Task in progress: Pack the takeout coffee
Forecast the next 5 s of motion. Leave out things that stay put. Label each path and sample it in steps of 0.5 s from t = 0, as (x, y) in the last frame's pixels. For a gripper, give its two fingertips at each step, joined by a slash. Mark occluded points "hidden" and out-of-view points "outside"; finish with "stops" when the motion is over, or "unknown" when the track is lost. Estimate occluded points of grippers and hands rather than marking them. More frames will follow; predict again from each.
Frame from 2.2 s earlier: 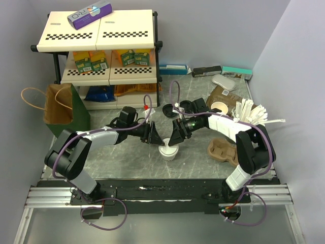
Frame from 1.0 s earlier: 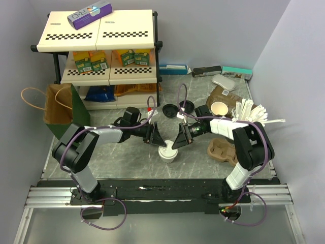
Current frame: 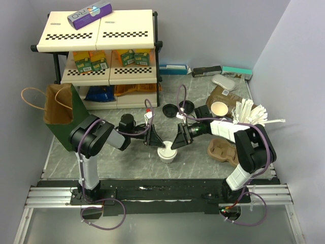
white lidded coffee cup: (167, 152) (167, 152) (167, 152) (168, 151) (169, 150) (170, 148) (169, 149) (167, 147) (160, 137) (148, 122) (141, 113)
robot's left gripper: (165, 146)/(165, 147) (166, 137)/(167, 140) (157, 140)/(162, 146) (158, 147)/(163, 153) (159, 139)/(165, 146) (149, 117)/(157, 126) (130, 104)/(141, 111) (123, 102)/(135, 108) (120, 102)/(132, 108) (116, 105)/(129, 111) (114, 108)/(127, 113)
robot's right gripper: (171, 148)/(174, 148) (171, 147)/(175, 145) (172, 146)/(176, 142) (171, 152)/(176, 147) (171, 146)/(177, 141) (178, 146)/(181, 133) (177, 155)/(181, 141) (171, 161)/(178, 149) (159, 149)/(169, 139) (147, 135)/(157, 126) (137, 123)/(147, 114)

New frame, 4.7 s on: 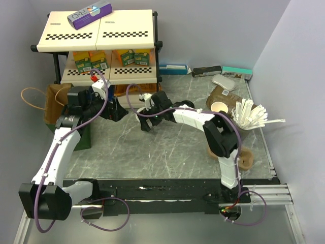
white lidded coffee cup: (144, 117) (139, 111) stops
robot's left gripper: (115, 106)/(128, 112) (113, 108)/(126, 113) (112, 107)/(125, 112) (111, 107)/(124, 113) (129, 104)/(140, 111) (136, 104)/(146, 112) stops
robot's right gripper: (142, 129)/(152, 120) (136, 121)/(146, 113) (143, 130)/(153, 121) (174, 130)/(182, 118) (215, 155)/(220, 146) (229, 155)/(233, 148) (232, 153)/(235, 145) (231, 155)/(235, 147) (231, 157)/(234, 149) (232, 158)/(234, 152) (235, 157)/(237, 152)

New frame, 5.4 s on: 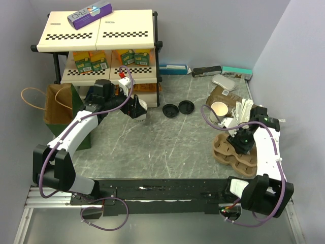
brown pulp cup carrier: (236, 150) (232, 134) (207, 131) (198, 129) (197, 129) (196, 130) (196, 131) (197, 132) (197, 133) (197, 135) (197, 136)
green paper bag: (68, 117) (68, 117) (68, 117) (68, 117) (68, 117) (68, 117) (68, 117) (71, 116) (77, 119) (83, 123) (97, 127)
robot's left gripper: (137, 103)/(147, 112) (137, 104)/(147, 112) (108, 75)/(124, 82) (52, 59)/(77, 61) (6, 102)/(30, 93) (29, 114)/(49, 107) (43, 118)/(55, 113) (58, 110)/(58, 110) (60, 112)/(60, 112) (62, 118)/(62, 118) (86, 121)/(86, 121)
robot's right gripper: (237, 153)/(240, 148) (232, 138)/(235, 133) (205, 135)/(208, 132) (196, 131)/(201, 130) (195, 131)/(200, 131) (194, 132)/(199, 131) (194, 133)/(199, 133) (195, 134)/(199, 133) (197, 136)/(201, 135) (193, 136)/(206, 130) (182, 120)/(190, 110)

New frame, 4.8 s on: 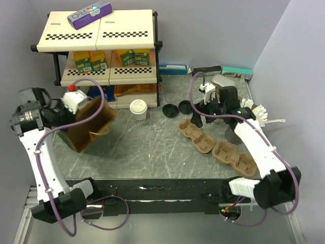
brown pulp cup carrier: (197, 136) (197, 136) (197, 136) (197, 136) (197, 136) (195, 138) (195, 139) (194, 139) (193, 140) stops
green paper bag: (86, 125) (99, 128) (103, 130) stops
robot's left gripper: (76, 120)/(76, 120) (89, 121)/(89, 121) (90, 122)/(90, 122) (91, 122)/(91, 122) (91, 123)/(91, 123) (92, 124)/(92, 124) (92, 124)/(92, 124) stops
robot's right gripper: (191, 121)/(204, 113) (189, 135)/(195, 126) (197, 136)/(203, 128) (194, 136)/(200, 129) (194, 137)/(199, 130) (192, 137)/(197, 131) (191, 139)/(196, 132) (192, 141)/(196, 136) (190, 143)/(195, 137) (188, 143)/(193, 137) (187, 141)/(192, 136)

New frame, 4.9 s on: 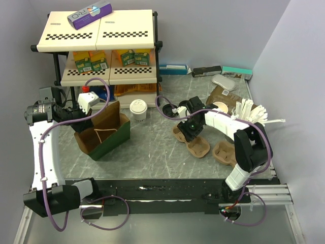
brown pulp cup carrier: (191, 140) (192, 140) (191, 132) (189, 132) (190, 143) (190, 143) (186, 128) (169, 111) (142, 121) (117, 131) (117, 141)
green paper bag: (103, 131) (103, 131) (104, 131) (105, 132) (106, 133) (108, 134) (112, 134) (118, 134) (120, 135) stops
robot's left gripper: (94, 125)/(94, 125) (94, 125)/(94, 125) (95, 126)/(95, 126) (98, 127)/(98, 127) (101, 128)/(101, 128) (103, 130)/(103, 130) (109, 130)/(109, 130) (105, 123)/(105, 123) (105, 127)/(105, 127) (109, 130)/(109, 130) (109, 127)/(109, 127)
robot's right gripper: (187, 141)/(192, 136) (188, 141)/(192, 136) (191, 134)/(191, 134) (188, 136)/(188, 136) (188, 143)/(188, 143) (189, 145)/(189, 145) (184, 133)/(184, 133) (170, 106)/(170, 106) (138, 120)/(138, 120) (121, 130)/(121, 130) (120, 142)/(120, 142)

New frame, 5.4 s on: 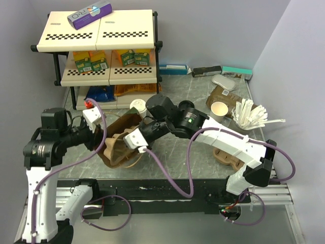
brown pulp cup carrier: (120, 147) (122, 150) (133, 151) (143, 150) hidden hidden hidden hidden hidden hidden hidden
green paper bag: (123, 139) (124, 145) (130, 146) (138, 145) (147, 147) (152, 148) (156, 150) (161, 150) (166, 150) (168, 149) (167, 143)
robot's left gripper: (109, 135)/(109, 135) (113, 137)/(113, 137) (116, 139)/(116, 139) (123, 136)/(123, 136) (132, 137)/(132, 137) (134, 140)/(134, 140) (134, 139)/(136, 142) (127, 137)/(135, 149) (136, 143)/(138, 146) (142, 147)/(142, 147) (142, 143)/(142, 143)
robot's right gripper: (125, 145)/(125, 145) (130, 146)/(130, 146) (140, 148)/(140, 148) (147, 152)/(147, 152) (156, 156)/(156, 156) (161, 155)/(161, 155) (163, 149)/(163, 149) (170, 151)/(170, 151) (176, 153)/(176, 153) (180, 151)/(180, 151) (179, 149)/(179, 149)

